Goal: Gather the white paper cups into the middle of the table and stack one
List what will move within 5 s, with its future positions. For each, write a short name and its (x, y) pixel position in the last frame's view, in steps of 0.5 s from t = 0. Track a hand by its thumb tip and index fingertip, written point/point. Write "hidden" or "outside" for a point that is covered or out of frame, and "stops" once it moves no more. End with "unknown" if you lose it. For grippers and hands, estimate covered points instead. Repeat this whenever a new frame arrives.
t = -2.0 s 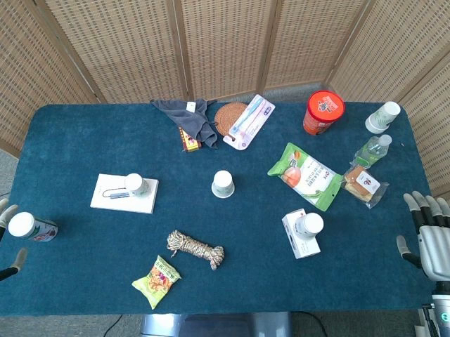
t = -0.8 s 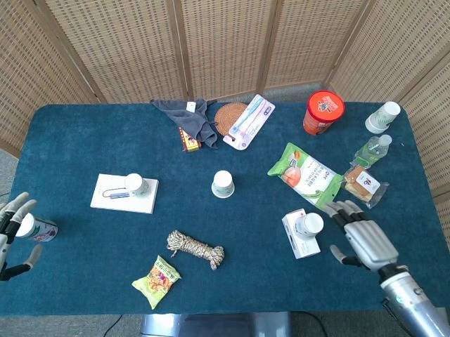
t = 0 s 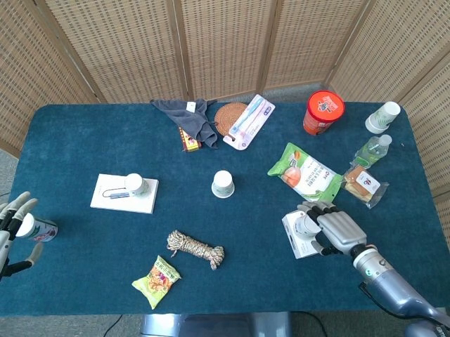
white paper cup: (308, 225) (305, 228) (298, 226) (281, 223) (264, 216) (254, 214) (244, 221) (238, 221) (238, 227) stops
left robot hand: (40, 244)/(37, 200) (38, 244)/(34, 201) (39, 242)/(35, 200) (37, 243)/(32, 200) (34, 245)/(29, 201) stops
right robot hand: (313, 242)/(298, 206) (308, 238)/(296, 218) (302, 235)/(290, 217) (285, 232)/(274, 214) (267, 223)/(256, 208) (257, 221)/(246, 206) (246, 226)/(235, 213) (240, 227)/(229, 214) (243, 233)/(229, 216) stops

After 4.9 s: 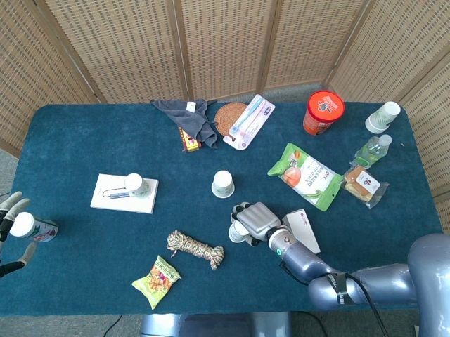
white paper cup: (239, 230) (233, 227) (227, 222) (220, 218) (217, 215) (215, 213) (214, 211) stops
left robot hand: (34, 243)/(29, 201) (33, 243)/(28, 199) (34, 242)/(30, 199) (34, 242)/(30, 199) (32, 243)/(27, 200) (29, 244)/(24, 201) (29, 244)/(24, 201) (31, 245)/(27, 202) (34, 247)/(30, 203) (36, 247)/(33, 202) (41, 245)/(42, 200)
right robot hand: (245, 237)/(233, 220) (240, 234)/(227, 218) (232, 228)/(221, 213) (224, 224)/(213, 209) (221, 222)/(210, 206) (219, 220)/(207, 204) (219, 217)/(206, 200) (220, 218)/(206, 199) (222, 218)/(206, 197) (227, 213)/(209, 186) (242, 202)/(224, 170)

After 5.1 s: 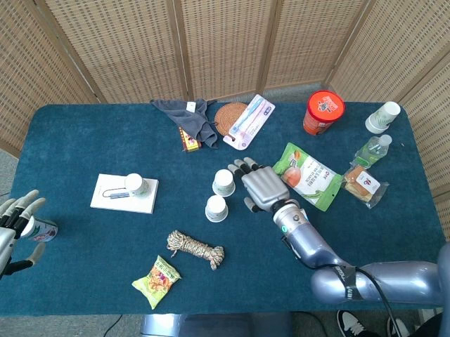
white paper cup: (138, 186) (138, 186) (138, 186) (138, 186) (138, 186) (138, 186) (138, 186) (138, 186) (137, 187) (136, 190) (147, 185)
left robot hand: (43, 244)/(44, 200) (51, 235)/(56, 193) (56, 227)/(63, 186) (60, 222)/(68, 181) (70, 215)/(78, 176) (89, 207)/(99, 170) (118, 199)/(131, 166) (134, 197)/(146, 167) (138, 196)/(148, 173) (139, 194)/(143, 184) (149, 189)/(155, 180)
right robot hand: (246, 199)/(229, 166) (266, 194)/(250, 159) (290, 192)/(278, 155) (314, 194)/(306, 157) (333, 200)/(328, 162) (344, 205)/(342, 165) (353, 206)/(352, 166) (357, 208)/(358, 168) (357, 209)/(359, 169) stops

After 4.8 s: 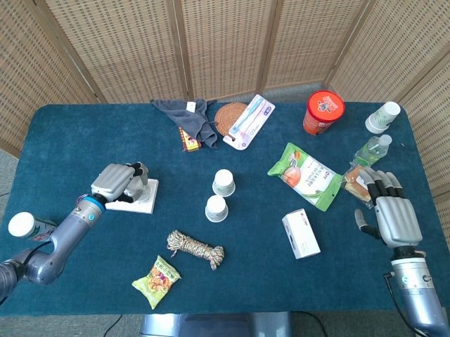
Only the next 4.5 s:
white paper cup: (137, 188) (162, 180) (191, 184) (213, 186) (219, 187) stops
left robot hand: (141, 192)/(146, 183) (162, 185)/(169, 176) (192, 190)/(199, 180) (214, 194)/(221, 183) (222, 195)/(229, 185) (222, 196)/(235, 180) (218, 195)/(237, 168) (183, 188)/(201, 152) (108, 204)/(117, 162) (55, 224)/(56, 179)
right robot hand: (357, 211)/(360, 171) (354, 215)/(355, 176) (358, 218)/(360, 178) (362, 220)/(364, 179) (366, 219)/(369, 178) (368, 220)/(371, 178) (369, 219)/(373, 177) (375, 216)/(379, 174) (380, 213)/(383, 172) (381, 213)/(383, 171)

